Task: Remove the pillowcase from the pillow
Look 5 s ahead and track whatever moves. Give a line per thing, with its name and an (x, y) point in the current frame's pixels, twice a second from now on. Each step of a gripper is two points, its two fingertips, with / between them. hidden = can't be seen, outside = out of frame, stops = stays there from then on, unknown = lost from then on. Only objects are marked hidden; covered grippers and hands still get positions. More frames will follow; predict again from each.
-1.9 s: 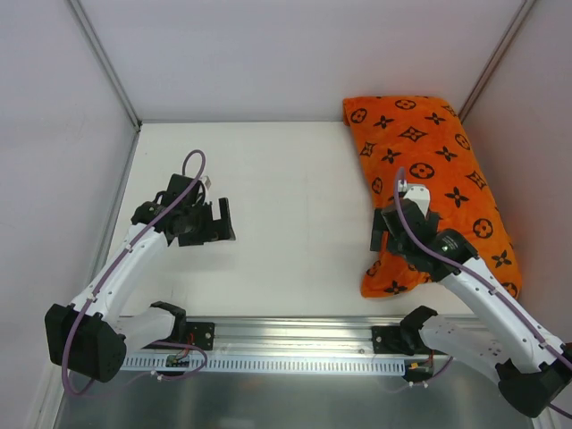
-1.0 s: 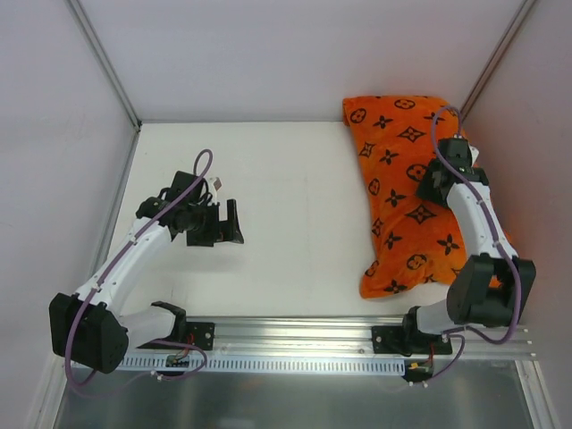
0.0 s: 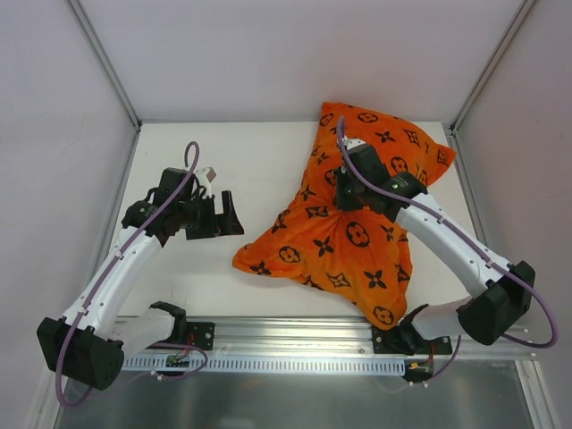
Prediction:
orange patterned pillowcase: (350, 211) (325, 198) (318, 197) (318, 196) (315, 190) (299, 187) (299, 185) (299, 184) (297, 204) (298, 222) (313, 194)
robot's left gripper: (216, 234)/(243, 231) (217, 232)/(243, 229) (240, 244)/(269, 245) (289, 284)/(318, 293) (276, 265)/(277, 265) (234, 240)/(236, 239) (232, 235)/(233, 235) (230, 230)/(232, 230) (199, 196)/(201, 196) (183, 187)/(186, 186) (202, 150)/(237, 143)
robot's right gripper: (336, 202)/(336, 202) (267, 170)/(292, 166) (370, 164)/(400, 174) (389, 182)/(408, 200) (393, 192)/(410, 212) (402, 202)/(419, 224) (404, 203)/(417, 226) (414, 199)/(414, 199) (461, 158)/(461, 158) (478, 158)/(478, 158) (449, 140)/(472, 164)

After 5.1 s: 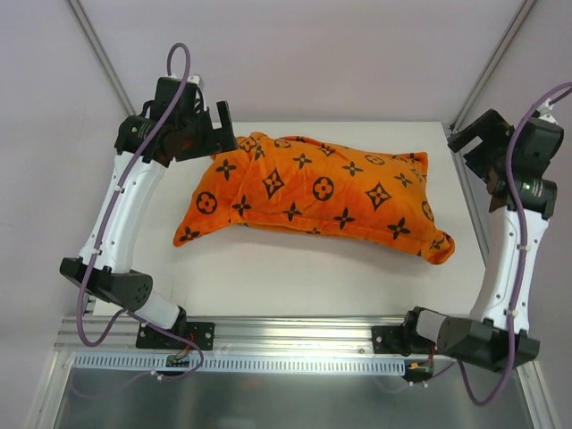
orange patterned pillowcase: (315, 191) (306, 214) (315, 210) (329, 215) (334, 215) (337, 215) (349, 216) (354, 222) (355, 222) (353, 222) (351, 210)
white pillow: hidden hidden (313, 207) (326, 213) (331, 214) (334, 214) (342, 214) (345, 221) (347, 221) (346, 222) (347, 206)
robot's left gripper: (201, 153)/(236, 146) (202, 196)/(236, 191) (241, 197)/(242, 197) (241, 223)/(242, 223) (234, 216)/(262, 209) (255, 217)/(256, 217) (243, 222)/(244, 221) (246, 245)/(247, 245) (246, 244)/(246, 244) (245, 246)/(245, 246) (254, 235)/(255, 235)
robot's right gripper: (450, 139)/(475, 162) (332, 202)/(362, 199) (360, 210)/(360, 210) (375, 209)/(402, 220) (301, 211)/(333, 208) (310, 213)/(310, 213) (372, 214)/(372, 214) (332, 217)/(365, 220) (257, 240)/(288, 228) (277, 229)/(277, 229) (290, 182)/(290, 182)

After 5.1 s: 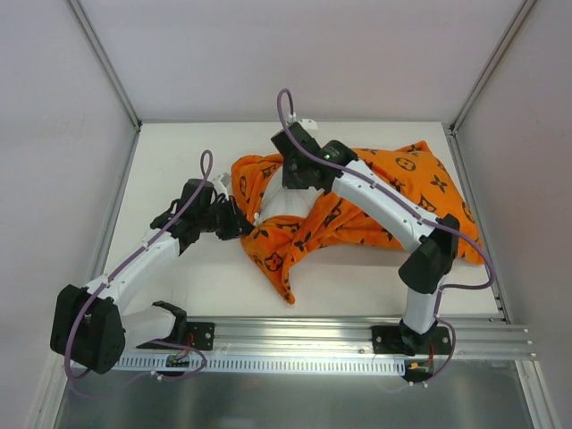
orange patterned pillowcase: (351, 208) (349, 197) (352, 199) (357, 207) (357, 207) (362, 207) (367, 211) (373, 215) (367, 221) (356, 226) (358, 224)
white pillow: (347, 204) (352, 187) (354, 193) (357, 207) (357, 207) (356, 211) (356, 215) (357, 220) (349, 223) (340, 225) (343, 223)
robot's left gripper: (255, 235)/(256, 235) (253, 239)/(254, 239) (255, 249)/(255, 249) (245, 236)/(269, 231) (262, 225)/(270, 225) (255, 200)/(255, 200) (259, 177)/(259, 177) (246, 171)/(266, 156) (222, 184)/(243, 173) (245, 249)/(267, 241) (272, 244)/(273, 244)
robot's right gripper: (292, 180)/(292, 180) (300, 175)/(301, 175) (302, 183)/(302, 183) (310, 217)/(311, 217) (309, 219)/(309, 219) (322, 238)/(323, 238) (323, 264)/(324, 264) (329, 268)/(329, 268) (296, 242)/(297, 242) (275, 234)/(275, 234) (269, 229)/(290, 230)

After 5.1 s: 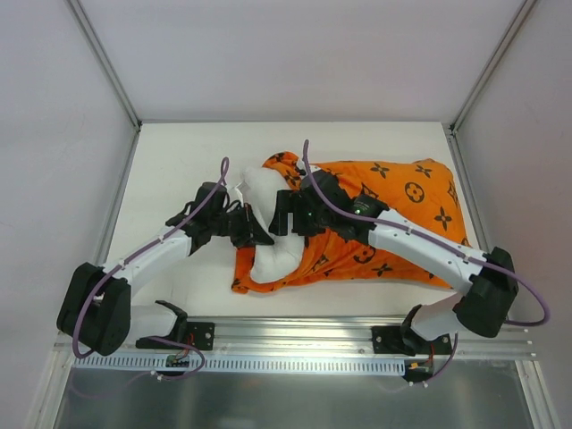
orange patterned pillowcase: (358, 223) (361, 224) (363, 226) (366, 230) (371, 237) (382, 244) (382, 244) (381, 245) (380, 249) (380, 253) (377, 256)
white pillow: (344, 223) (343, 223) (333, 219) (317, 214) (319, 223) (332, 239) (332, 239) (333, 244) (333, 251) (331, 259) (334, 262)
robot's left gripper: (273, 242)/(273, 242) (271, 238)/(271, 238) (249, 219)/(250, 219) (229, 195)/(230, 194) (209, 201)/(209, 200) (195, 199)/(195, 199) (236, 174)/(261, 163) (270, 188)/(279, 184) (264, 205)/(266, 205) (259, 211)/(269, 209) (255, 214)/(278, 209)
robot's right gripper: (271, 229)/(296, 227) (307, 224)/(336, 219) (359, 208)/(359, 208) (378, 206)/(378, 207) (372, 216)/(401, 224) (377, 237)/(405, 248) (370, 237)/(401, 244) (358, 222)/(392, 224) (312, 192)/(344, 188) (318, 192)/(318, 192) (327, 190)/(327, 190)

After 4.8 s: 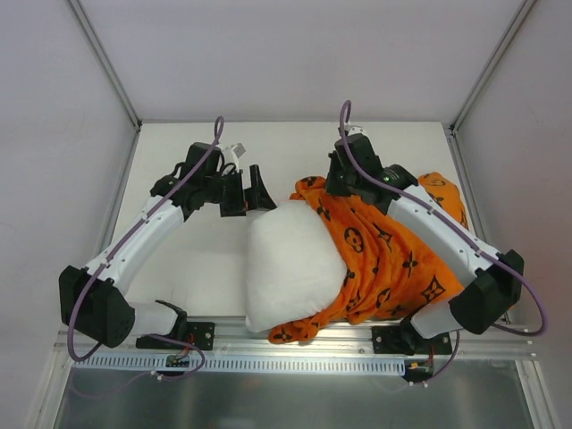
orange patterned pillowcase: (376, 256) (377, 256) (381, 257) (358, 246) (348, 242) (348, 237) (347, 222) (352, 213) (363, 210) (373, 202) (374, 201)
white pillow: (333, 262) (334, 262) (318, 249) (297, 229) (292, 224) (293, 234) (299, 230) (303, 226) (305, 221) (305, 202) (302, 201)
robot's left gripper: (252, 213)/(276, 207) (262, 216)/(280, 210) (250, 195)/(250, 195) (234, 167)/(235, 166) (222, 168)/(238, 147) (207, 229)/(235, 220) (212, 231)/(239, 223) (241, 243)/(243, 243) (241, 224)/(242, 223) (230, 180)/(245, 172) (205, 219)/(233, 215)
robot's right gripper: (326, 185)/(326, 185) (325, 190)/(325, 190) (384, 192)/(384, 192) (379, 173)/(401, 182) (359, 245)/(390, 243) (359, 263)/(379, 262) (357, 212)/(387, 216) (309, 237)/(340, 233) (333, 238)/(334, 238) (359, 220)/(359, 220) (357, 219)/(357, 219)

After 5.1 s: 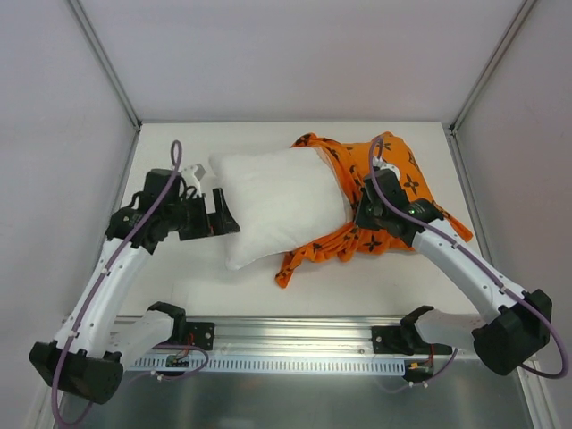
orange patterned pillowcase: (374, 201) (370, 209) (365, 217) (356, 223) (338, 223) (326, 222) (318, 217) (325, 210) (322, 216) (331, 220) (330, 231)
white pillow: (302, 201) (291, 200) (280, 198) (268, 198) (257, 193) (247, 184) (240, 182) (246, 191) (234, 191) (234, 194) (231, 200)
robot's left gripper: (211, 232)/(239, 228) (251, 247)/(264, 242) (222, 189)/(223, 188) (207, 198)/(208, 196) (195, 191)/(196, 189) (185, 175)/(186, 173) (177, 170)/(177, 168) (175, 172)/(175, 170) (161, 169)/(161, 166) (160, 170)/(160, 168) (157, 173)/(157, 170)
robot's right gripper: (357, 219)/(357, 219) (350, 221)/(350, 221) (368, 213)/(368, 213) (376, 223)/(408, 230) (370, 265)/(397, 276) (341, 271)/(365, 274) (348, 280)/(348, 280) (386, 238)/(386, 238) (422, 250)/(423, 250) (439, 247)/(439, 248) (453, 246)/(453, 247)

